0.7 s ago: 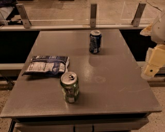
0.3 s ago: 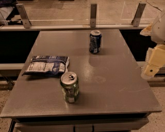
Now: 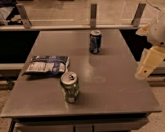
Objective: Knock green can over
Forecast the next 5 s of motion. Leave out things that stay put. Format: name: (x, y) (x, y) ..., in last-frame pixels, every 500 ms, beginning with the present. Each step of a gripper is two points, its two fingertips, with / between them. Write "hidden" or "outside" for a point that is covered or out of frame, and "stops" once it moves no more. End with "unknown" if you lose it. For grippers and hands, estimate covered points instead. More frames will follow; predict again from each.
robot gripper: (138, 77)/(136, 33) (109, 79)/(109, 34) (101, 83)/(102, 38) (105, 88)/(104, 43) (108, 93)/(106, 49) (102, 97)/(101, 54) (92, 104)/(91, 60) (85, 107)/(84, 64) (79, 109)/(78, 66) (72, 111)/(73, 69) (67, 107)/(68, 73)

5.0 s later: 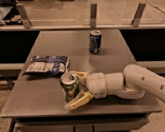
green can: (70, 87) (71, 83) (74, 75) (78, 65) (83, 63) (88, 65) (95, 80) (107, 84) (112, 83) (112, 81) (111, 80)
robot gripper: (67, 107)/(68, 73) (67, 97)/(69, 76) (71, 88)/(73, 70) (77, 80)/(79, 60) (85, 78)/(85, 59) (94, 79)/(91, 61) (103, 93)/(101, 76) (113, 96)/(111, 79) (117, 96)/(115, 79) (118, 97)/(115, 72) (120, 99)/(117, 66)

